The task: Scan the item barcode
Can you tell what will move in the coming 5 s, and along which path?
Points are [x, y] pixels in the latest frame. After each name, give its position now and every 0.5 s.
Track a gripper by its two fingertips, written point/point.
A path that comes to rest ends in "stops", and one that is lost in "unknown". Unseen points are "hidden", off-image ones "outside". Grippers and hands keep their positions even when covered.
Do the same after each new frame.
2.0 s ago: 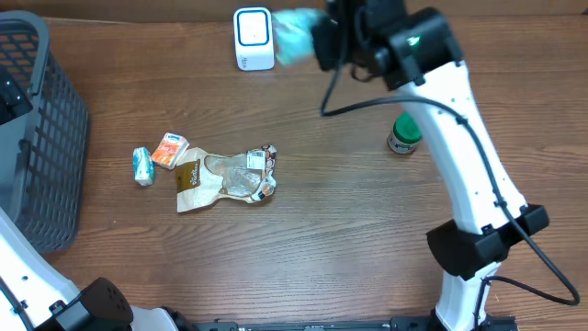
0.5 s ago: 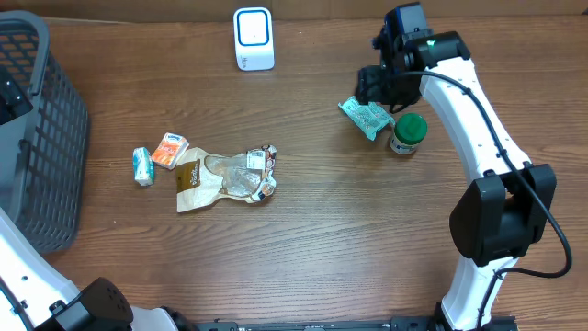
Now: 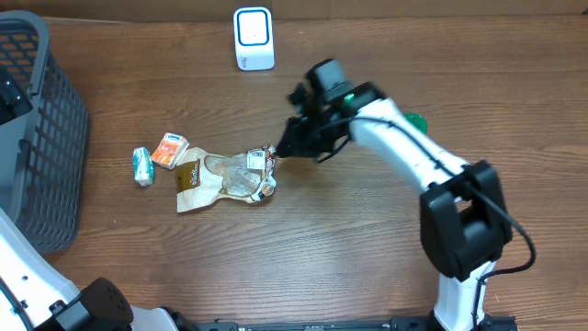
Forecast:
beige and brown window pouch: [225, 177] [225, 179] [224, 184] [229, 187] [229, 187] [236, 186] [269, 166] stops
robot's left gripper: outside/[14, 87] outside/[14, 87] outside/[14, 87] outside/[14, 87] outside/[14, 87] outside/[14, 87] outside/[14, 87] outside/[14, 87] outside/[15, 87] [52, 88]/[54, 87] [208, 114]/[208, 114]
robot's right gripper: [280, 153]/[285, 153] [235, 183]/[235, 183] [282, 179]/[285, 179] [288, 132]/[296, 133] [218, 186]/[223, 185] [245, 207]/[251, 205] [285, 164]/[296, 164] [296, 155]/[313, 156] [295, 162]/[311, 162] stops

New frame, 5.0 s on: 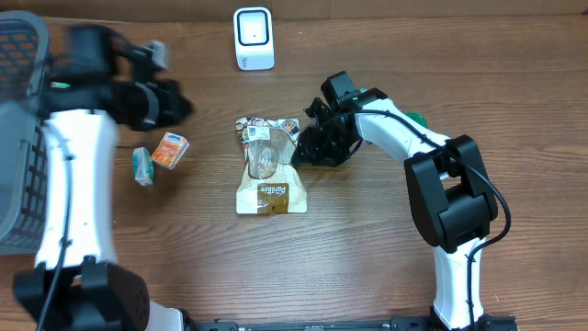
beige and brown window pouch: [270, 166] [275, 167] [284, 167] [284, 166] [283, 166] [283, 157] [285, 135] [288, 110] [291, 61] [292, 28] [283, 17]
robot's left gripper: [200, 111]/[200, 111] [262, 142]/[262, 142] [257, 163]/[258, 163] [257, 164]/[257, 164] [257, 164]/[257, 164] [243, 168]/[243, 168] [189, 116]/[189, 116] [131, 120]/[155, 111] [118, 122]/[160, 108] stops
robot's right gripper: [295, 162]/[311, 163] [296, 163]/[311, 164] [303, 159]/[320, 162] [296, 156]/[316, 159] [288, 168]/[296, 169] [292, 164]/[292, 164] [294, 131]/[294, 131] [303, 132]/[303, 132] [301, 74]/[301, 74] [297, 13]/[297, 13] [286, 19]/[286, 19]

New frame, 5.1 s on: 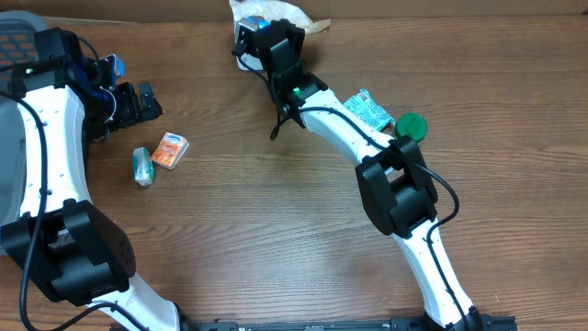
beige and brown window pouch: [278, 18] [278, 19] [280, 20] hidden [340, 126] [354, 147] stops
robot's left gripper: [117, 122]/[160, 108] [117, 122]/[160, 108] [117, 122]/[160, 108] [117, 122]/[160, 108] [117, 122]/[160, 108] [117, 122]/[160, 108] [117, 122]/[160, 108] [117, 122]/[160, 108] [117, 122]/[160, 108] [104, 103]/[140, 90] [111, 94]/[112, 94]
robot's right gripper: [285, 25]/[285, 25] [285, 25]/[285, 25] [289, 28]/[289, 28] [317, 41]/[317, 41] [338, 122]/[339, 122] [349, 140]/[378, 134] [311, 99]/[351, 97] [205, 105]/[236, 100] [176, 146]/[203, 141] [179, 149]/[200, 145] [229, 142]/[249, 141]

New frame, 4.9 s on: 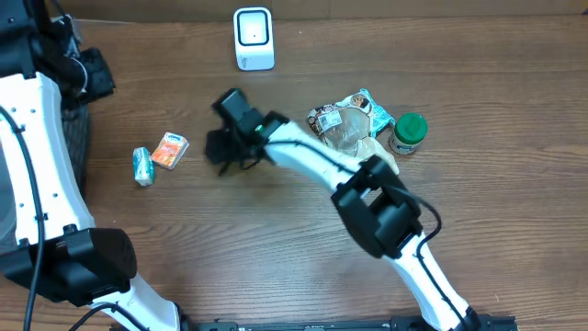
orange tissue pack: [170, 151] [170, 151] [173, 151] [197, 152] [239, 154] [238, 154] [238, 154] [240, 154] [247, 135] [266, 81] [280, 74]
robot's left gripper: [97, 90]/[110, 85] [155, 127]/[156, 127] [157, 145]/[157, 145] [190, 151]/[190, 151] [225, 143]/[225, 143] [162, 114]/[181, 109] [147, 117]/[191, 106] stops
robot's right gripper: [211, 152]/[230, 149] [296, 108]/[310, 110] [296, 115]/[312, 116] [297, 117]/[313, 118] [295, 122]/[316, 123] [249, 141]/[267, 140] [243, 149]/[256, 148] [247, 161]/[247, 161] [256, 127]/[257, 127] [277, 95]/[277, 95] [290, 83]/[291, 83]

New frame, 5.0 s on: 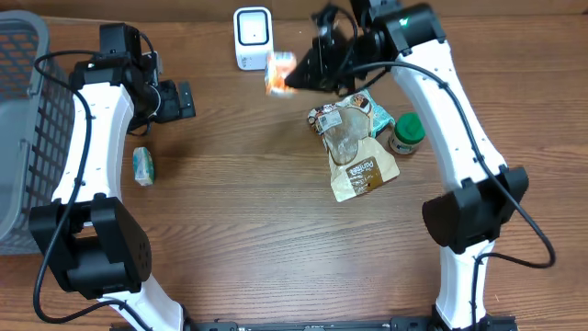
orange tissue pack: [280, 74] hidden hidden [261, 17] [256, 21] hidden [372, 106] [381, 130] [384, 136] stops
robot's left gripper: [147, 117]/[191, 106] [146, 118]/[191, 107] [146, 118]/[190, 107] [146, 118]/[190, 107] [146, 118]/[190, 107] [146, 118]/[190, 106] [146, 118]/[190, 107] [146, 118]/[190, 107] [146, 118]/[190, 107] [146, 115]/[190, 103] [144, 149]/[152, 147]
robot's right gripper: [290, 83]/[291, 83] outside [265, 16]/[265, 15] [270, 23]/[270, 23] [264, 26]/[264, 25] [270, 35]/[270, 35] [370, 101]/[370, 101] [377, 134]/[393, 132] [344, 123]/[375, 122] [295, 130]/[334, 123] [298, 129]/[337, 122]

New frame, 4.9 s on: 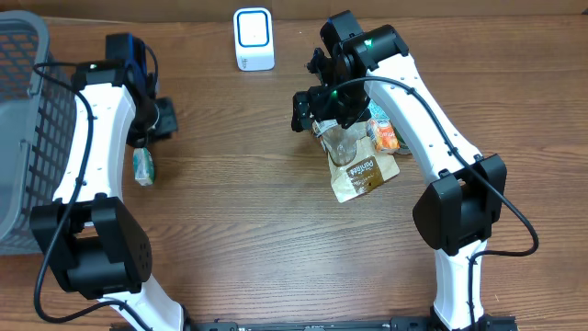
small teal tissue pack: [143, 166] [143, 166] [143, 166] [156, 165] [231, 164] [266, 161] [266, 161] [266, 161] [265, 160] [264, 154] [263, 148]
robot's left gripper: [155, 137]/[162, 135] [123, 165]/[144, 159] [128, 168]/[146, 162] [147, 165]/[149, 165] [225, 162]/[227, 162] [209, 142]/[233, 136] [144, 122]/[168, 107] [116, 124]/[156, 102] [107, 126]/[151, 103] stops
robot's right gripper: [297, 129]/[336, 122] [298, 129]/[338, 121] [299, 129]/[338, 121] [299, 128]/[338, 121] [299, 128]/[339, 121] [299, 122]/[339, 114] [288, 129]/[311, 127] [270, 159]/[288, 160] [271, 165]/[287, 166] [271, 170]/[282, 170] [270, 172]/[270, 172]

